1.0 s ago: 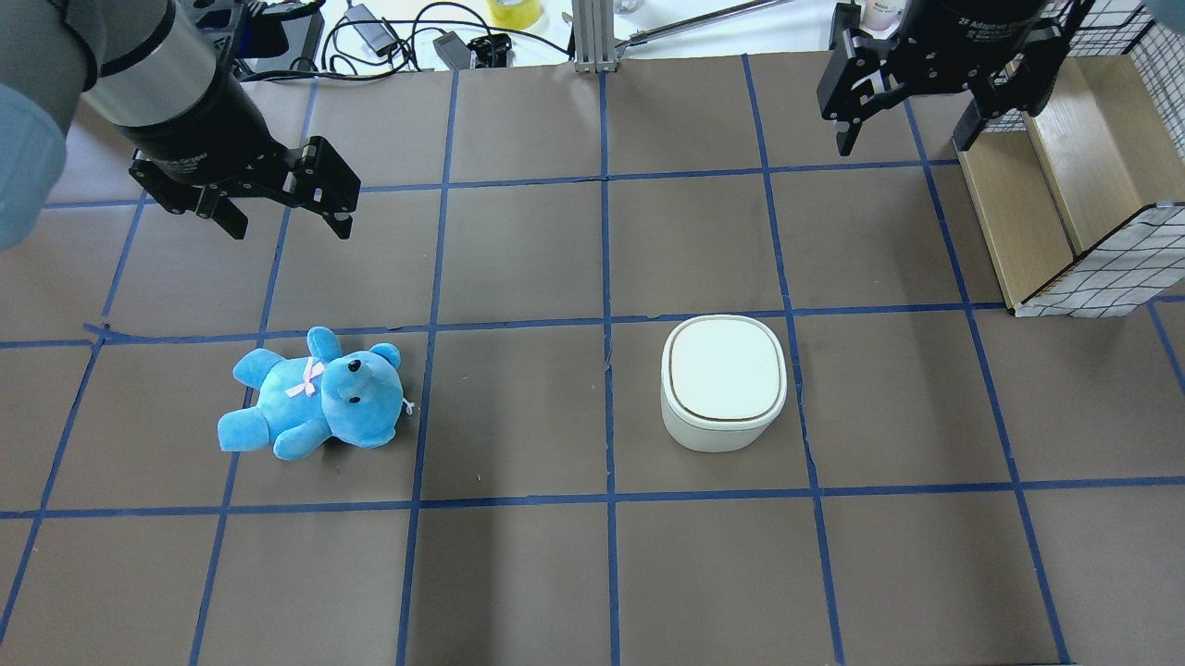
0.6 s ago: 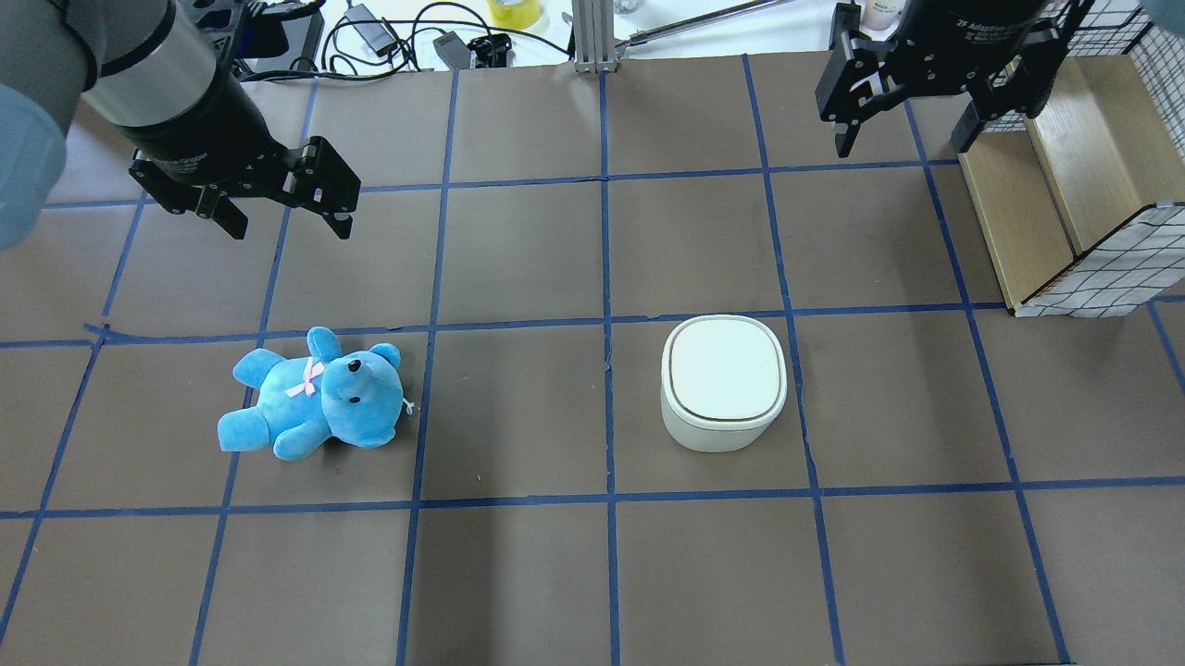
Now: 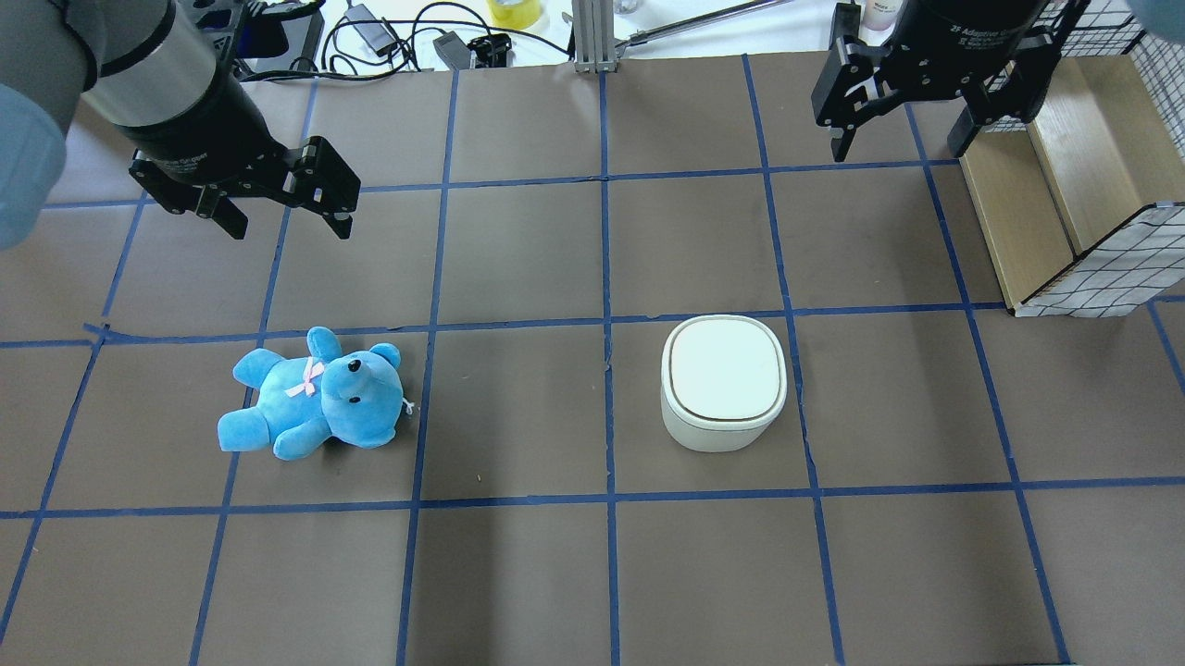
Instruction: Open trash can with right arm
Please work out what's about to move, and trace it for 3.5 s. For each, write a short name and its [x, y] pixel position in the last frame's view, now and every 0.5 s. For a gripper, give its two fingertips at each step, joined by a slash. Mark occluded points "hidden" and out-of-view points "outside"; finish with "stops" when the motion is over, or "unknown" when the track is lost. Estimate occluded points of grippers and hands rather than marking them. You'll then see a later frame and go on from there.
robot's right gripper: [823, 167]/[927, 165] [754, 264]/[781, 264] [746, 350]/[746, 350] [737, 380]/[737, 380] [734, 376]/[734, 376] [723, 329]/[773, 330] [791, 211]/[893, 208] [831, 167]/[936, 164]

